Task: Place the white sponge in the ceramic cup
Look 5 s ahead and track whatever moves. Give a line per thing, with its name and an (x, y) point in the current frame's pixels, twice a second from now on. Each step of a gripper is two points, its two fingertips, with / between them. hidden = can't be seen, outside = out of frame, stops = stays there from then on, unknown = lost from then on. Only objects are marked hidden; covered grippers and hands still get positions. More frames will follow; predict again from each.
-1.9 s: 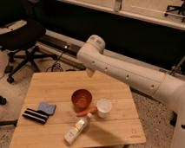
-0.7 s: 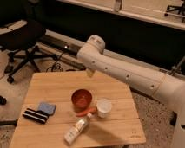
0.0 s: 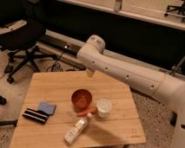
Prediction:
robot's right gripper: (98, 60)/(88, 78) (92, 60)/(83, 78) (70, 62)/(63, 81) (53, 73)/(51, 94) (41, 88)/(44, 108) (40, 90)/(41, 110) (44, 90)/(41, 109) (44, 93)/(41, 112) (46, 93)/(42, 112) (45, 94)/(41, 113) (44, 94)/(40, 113)

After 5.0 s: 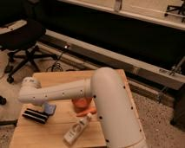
blue sponge: (48, 108) (50, 104) stops
robot's right gripper: (44, 94)/(40, 113) (48, 82)/(45, 100) (51, 74)/(48, 91) (55, 75)/(48, 92) (55, 77)/(47, 93) (54, 78)/(45, 94) (55, 87)/(40, 101) (52, 93)/(34, 105) (50, 93)/(33, 105) (55, 90)/(40, 102) (54, 92)/(39, 103)

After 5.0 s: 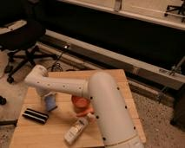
blue sponge: (50, 103) (50, 104) (52, 101) (55, 95) (58, 89) (67, 88) (78, 88) (90, 90) (99, 93) (105, 94) (106, 95)
robot's right gripper: (54, 92)/(39, 103) (53, 96)/(38, 106) (49, 101)/(43, 104) (47, 92)/(46, 93) (54, 87)/(53, 87) (70, 81)/(69, 82) (76, 81)/(75, 81) (87, 86)/(86, 87) (97, 88)/(96, 89) (103, 90)/(102, 91) (101, 90)/(100, 91)

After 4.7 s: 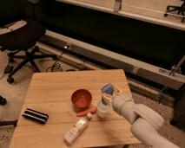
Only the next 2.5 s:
blue sponge: (108, 94) (104, 95) (101, 97) (99, 98) (101, 98) (102, 97)
robot's right gripper: (105, 90)/(104, 91) (97, 91)/(96, 92) (95, 94)/(94, 95) (97, 95)/(95, 96) (98, 94)/(97, 95) (100, 94)/(98, 95)

